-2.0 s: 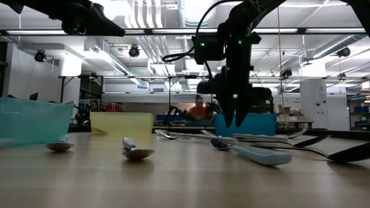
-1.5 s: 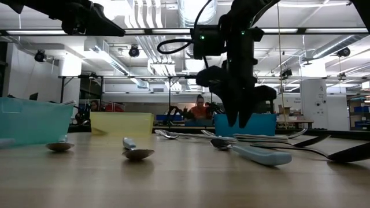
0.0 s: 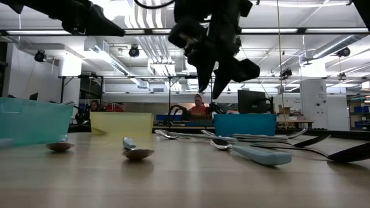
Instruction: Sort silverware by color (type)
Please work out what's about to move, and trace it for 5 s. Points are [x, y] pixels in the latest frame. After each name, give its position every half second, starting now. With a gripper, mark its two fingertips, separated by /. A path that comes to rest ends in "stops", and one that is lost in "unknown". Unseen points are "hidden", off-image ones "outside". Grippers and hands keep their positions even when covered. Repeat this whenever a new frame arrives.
spoon with light blue handle: [251, 152] [251, 152] [252, 152] [258, 152] [259, 146] [227, 111] [195, 76] [183, 65] [202, 87] [217, 105] hidden
robot's left gripper: [125, 34]/[124, 34] [125, 37]/[125, 36] [129, 47]/[129, 45] [132, 42]/[131, 40] [132, 42]/[131, 40] [132, 42]/[131, 41] [132, 42]/[131, 40] [132, 40]/[132, 38] [133, 44]/[133, 42] [135, 32]/[134, 31] [138, 17]/[137, 17]
robot's right gripper: [208, 90]/[218, 96] [240, 99]/[255, 105] [233, 127]/[246, 129] [239, 162]/[252, 161] [237, 162]/[250, 161] [233, 157]/[234, 157] [171, 83]/[172, 84] [183, 57]/[183, 57] [210, 77]/[210, 77] [226, 88]/[226, 88] [224, 88]/[224, 88]

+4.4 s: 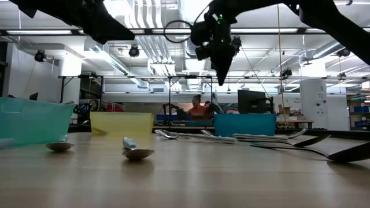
robot's left gripper: [134, 36]/[133, 34] [138, 18]/[137, 17] [137, 22]/[136, 21] [136, 25]/[135, 24] [141, 42]/[141, 40] [136, 77]/[134, 76] [147, 93]/[146, 91] [149, 96]/[148, 95] [133, 93]/[132, 91] [116, 85]/[115, 84] [115, 79]/[114, 78]
robot's right gripper: [223, 86]/[223, 86] [224, 88]/[224, 88] [226, 96]/[226, 96] [236, 103]/[236, 103] [217, 64]/[217, 64] [225, 63]/[225, 63] [228, 60]/[228, 60] [230, 61]/[230, 61] [214, 72]/[214, 72] [210, 101]/[210, 101] [198, 114]/[199, 114]

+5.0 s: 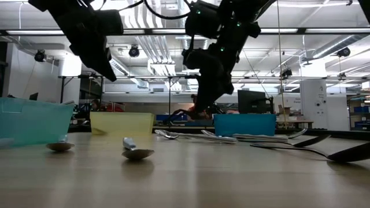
large spoon with pale gray handle: [198, 137] [198, 137] [198, 137] [197, 137] [195, 134] [183, 106] [164, 83] [155, 70] [164, 76] [179, 87] [184, 91]
robot's left gripper: [115, 79]/[114, 78] [116, 81]/[115, 79] [117, 82]/[116, 81] [118, 82]/[117, 81] [118, 82]/[118, 81] [121, 80]/[121, 79] [121, 80]/[120, 79] [112, 54]/[111, 52] [123, 23]/[122, 20] [148, 55]/[147, 53] [174, 72]/[174, 75]
robot's right gripper: [198, 114]/[199, 114] [199, 123]/[203, 124] [200, 135]/[204, 134] [203, 158]/[205, 156] [200, 143]/[200, 143] [186, 106]/[187, 106] [164, 86]/[164, 86] [155, 73]/[156, 73] [167, 81]/[167, 81] [186, 94]/[186, 94] [187, 95]/[188, 95]

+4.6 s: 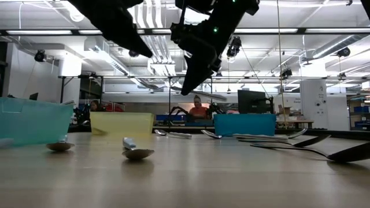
large spoon with pale gray handle: [182, 90] [185, 91] [188, 94] [191, 97] [187, 95] [185, 94] [184, 93] [184, 93] [184, 94] [184, 96] [188, 104]
robot's left gripper: [155, 56]/[154, 55] [176, 76]/[175, 79] [182, 91]/[181, 96] [176, 94]/[176, 100] [178, 91]/[177, 99] [183, 89]/[182, 96] [187, 85]/[186, 91] [185, 88]/[184, 94] [182, 92]/[181, 96] [181, 94]/[181, 95] [180, 96]/[180, 96]
robot's right gripper: [186, 94]/[186, 94] [187, 95]/[188, 95] [195, 99]/[195, 99] [191, 97]/[192, 98] [194, 100]/[194, 100] [189, 98]/[190, 98] [187, 96]/[187, 96] [185, 95]/[185, 96] stops

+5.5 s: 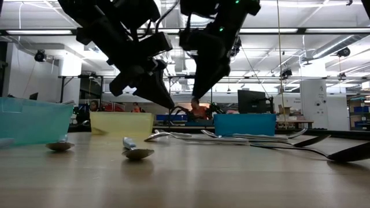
large spoon with pale gray handle: [197, 139] [197, 139] [197, 139] [196, 139] [195, 139] [193, 139] [185, 125] [171, 81] [165, 47] [166, 38] [167, 39]
robot's left gripper: [172, 106]/[172, 106] [177, 102]/[176, 103] [173, 107]/[172, 110] [175, 108]/[174, 110] [174, 137]/[173, 142] [170, 140]/[169, 143] [164, 132]/[164, 132] [151, 88]/[151, 88] [146, 56]/[146, 56] [153, 57]/[153, 57] [154, 54]/[154, 54]
robot's right gripper: [198, 93]/[201, 94] [207, 69]/[209, 71] [213, 62]/[215, 65] [213, 66]/[215, 69] [212, 65]/[214, 68] [212, 64]/[214, 68] [211, 64]/[213, 67] [209, 52]/[210, 55] [198, 38]/[199, 44] [186, 21]/[187, 28] [187, 23]/[187, 30]

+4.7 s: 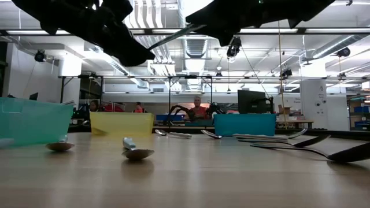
large spoon with pale gray handle: [168, 39] [167, 38] [166, 37] [168, 41] [177, 56] [180, 60] [180, 63] [180, 64] [181, 67] [164, 66] [88, 57]
robot's left gripper: [154, 56]/[154, 56] [154, 54]/[154, 54] [154, 54]/[154, 54] [154, 57]/[154, 56] [154, 54]/[156, 55] [171, 50]/[177, 54] [184, 59]/[188, 67] [184, 62]/[187, 66] [188, 67]/[189, 68] [175, 69]/[175, 69] [89, 65]/[88, 65]
robot's right gripper: [187, 23]/[187, 29] [187, 22]/[187, 28] [187, 25]/[187, 26] [187, 28]/[187, 29] [196, 46]/[197, 46] [192, 53]/[193, 54] [192, 54]/[193, 54] [192, 54]/[193, 55] [192, 54]/[194, 57] [197, 42]/[204, 51] [209, 36]/[216, 43]

